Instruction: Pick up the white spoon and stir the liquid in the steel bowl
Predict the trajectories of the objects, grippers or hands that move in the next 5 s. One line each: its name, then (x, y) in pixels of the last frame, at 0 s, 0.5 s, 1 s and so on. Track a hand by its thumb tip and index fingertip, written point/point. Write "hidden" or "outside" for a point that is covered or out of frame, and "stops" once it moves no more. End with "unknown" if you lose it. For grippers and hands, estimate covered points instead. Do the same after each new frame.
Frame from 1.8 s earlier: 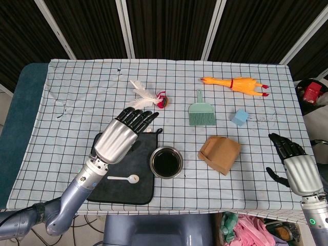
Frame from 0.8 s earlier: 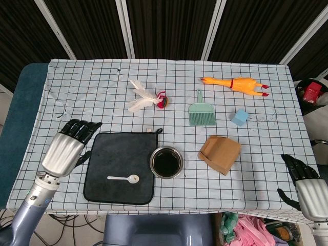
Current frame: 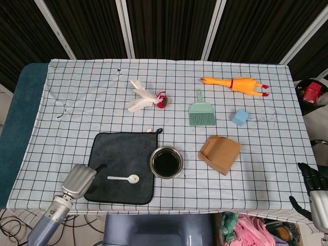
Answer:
left robot hand: (97, 179)/(107, 166) (104, 181)/(111, 167) (106, 182)/(113, 168) (109, 182)/(115, 168) (111, 182)/(116, 169) (111, 182)/(117, 170) (111, 181)/(117, 171) (111, 179)/(116, 171) (110, 177)/(115, 171) (110, 176)/(115, 170) (109, 171)/(114, 165)
right robot hand: (290, 197)/(298, 163) (294, 196)/(303, 163) (296, 196)/(306, 162) (297, 196)/(307, 163) (297, 196)/(308, 163) (297, 196)/(308, 163) (297, 196)/(307, 163) stops

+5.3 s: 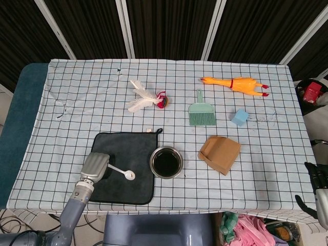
white plastic spoon: (122, 172) (135, 148) hidden hidden hidden (169, 155) (172, 156) (175, 161) (171, 165) (166, 163) (163, 158)
left robot hand: (108, 167)/(113, 161) (126, 144)/(132, 131) (167, 135)/(177, 128) (171, 143)/(181, 138) (172, 146)/(182, 142) (171, 147)/(180, 142) (175, 149)/(183, 144) (179, 153)/(186, 149) (175, 158)/(183, 154) (167, 155)/(174, 152) (163, 150)/(170, 147)
right robot hand: (296, 195)/(305, 163) (295, 195)/(304, 163) (297, 194)/(307, 162) (297, 194)/(308, 161) (298, 194)/(310, 161) (301, 193)/(313, 160) (302, 193)/(316, 160) stops

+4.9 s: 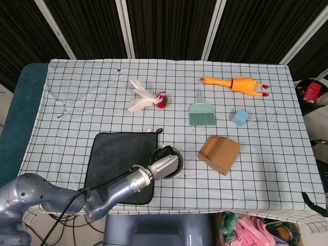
white plastic spoon: (162, 159) (167, 156) (174, 159) (175, 163) (170, 162) (166, 159) (168, 157) (175, 159) (176, 163) hidden hidden
left robot hand: (162, 151)/(169, 147) (169, 148)/(176, 144) (178, 151)/(186, 147) (178, 155)/(186, 152) (172, 154)/(179, 150) (168, 150)/(175, 147) (171, 149)/(178, 145) (179, 150)/(187, 147) (181, 156)/(189, 152) (172, 156)/(179, 152) (167, 152)/(174, 148)
right robot hand: (302, 193)/(317, 160) (304, 192)/(319, 160) (306, 192)/(321, 160) (306, 192)/(322, 159) (305, 192)/(321, 159) (305, 192)/(321, 159) (306, 192)/(322, 159) (307, 192)/(324, 159) (307, 192)/(323, 159) (305, 192)/(320, 159) (304, 192)/(319, 159)

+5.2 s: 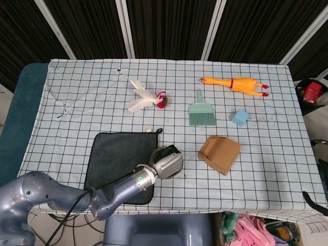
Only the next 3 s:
left robot hand: (166, 150)/(173, 147) (169, 148)/(177, 143) (177, 149)/(185, 145) (174, 148)/(183, 144) (170, 147)/(183, 142) (163, 142)/(177, 129) (153, 136)/(160, 113)
right robot hand: (303, 192)/(319, 159) (306, 192)/(322, 159) (307, 192)/(323, 159) (307, 192)/(323, 159) (307, 191)/(323, 159) (309, 191)/(326, 159) (312, 192)/(327, 159)

